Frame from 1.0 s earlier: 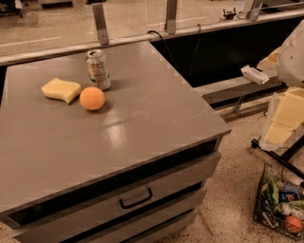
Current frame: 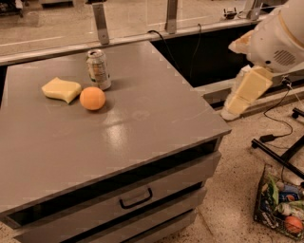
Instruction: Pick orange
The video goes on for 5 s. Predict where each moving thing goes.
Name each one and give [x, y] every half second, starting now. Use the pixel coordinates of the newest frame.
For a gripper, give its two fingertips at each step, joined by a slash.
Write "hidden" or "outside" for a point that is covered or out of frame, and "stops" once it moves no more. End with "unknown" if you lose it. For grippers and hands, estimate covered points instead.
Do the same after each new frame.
orange: [92, 99] [92, 99] [92, 99] [92, 99] [92, 99] [92, 99] [92, 99] [91, 99] [87, 101] [78, 107] [78, 102]
robot gripper: [228, 116]/[230, 47] [192, 101]/[201, 40] [161, 91]/[175, 37] [144, 102]/[153, 48] [127, 112]/[130, 60] [111, 122]/[110, 71] [97, 130]/[94, 80] [90, 131]/[88, 84] [83, 128]/[83, 87] [79, 119]/[78, 96] [80, 113]/[79, 90]

